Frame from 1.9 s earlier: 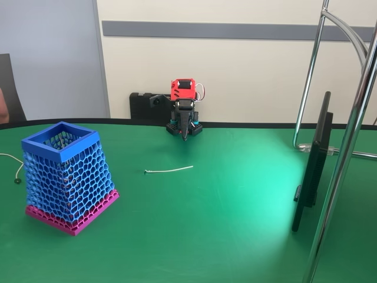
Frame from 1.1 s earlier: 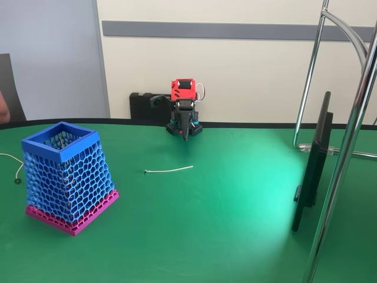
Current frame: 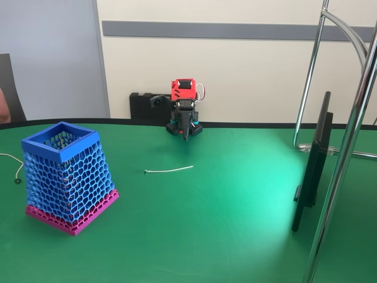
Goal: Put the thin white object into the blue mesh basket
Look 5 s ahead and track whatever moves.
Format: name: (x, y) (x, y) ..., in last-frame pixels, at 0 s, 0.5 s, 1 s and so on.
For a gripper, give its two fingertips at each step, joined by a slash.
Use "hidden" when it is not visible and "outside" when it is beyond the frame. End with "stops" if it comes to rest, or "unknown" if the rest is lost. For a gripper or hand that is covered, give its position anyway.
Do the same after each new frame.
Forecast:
gripper: (185, 142)/(185, 142) (186, 140)/(186, 140) (178, 144)/(178, 144) (164, 147)/(164, 147) (156, 156)/(156, 157) (152, 165)/(151, 167) (151, 170)/(151, 172) (149, 171)/(148, 173) stops

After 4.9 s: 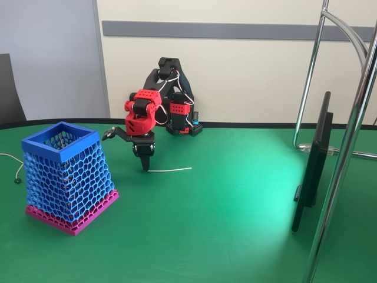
thin white zip tie: (167, 170) (168, 160) (147, 124) (87, 79) (82, 115) (80, 131) (83, 122) (81, 140) hidden hidden hidden
gripper: (147, 171)/(147, 171) (147, 160)/(147, 160) (123, 117)/(123, 117) (68, 58)/(68, 58) (40, 75)/(40, 75) (66, 120)/(73, 116) (74, 101)/(79, 95) (80, 106)/(83, 103) (107, 116)/(109, 114) (150, 124)/(150, 124) (178, 132)/(178, 132)

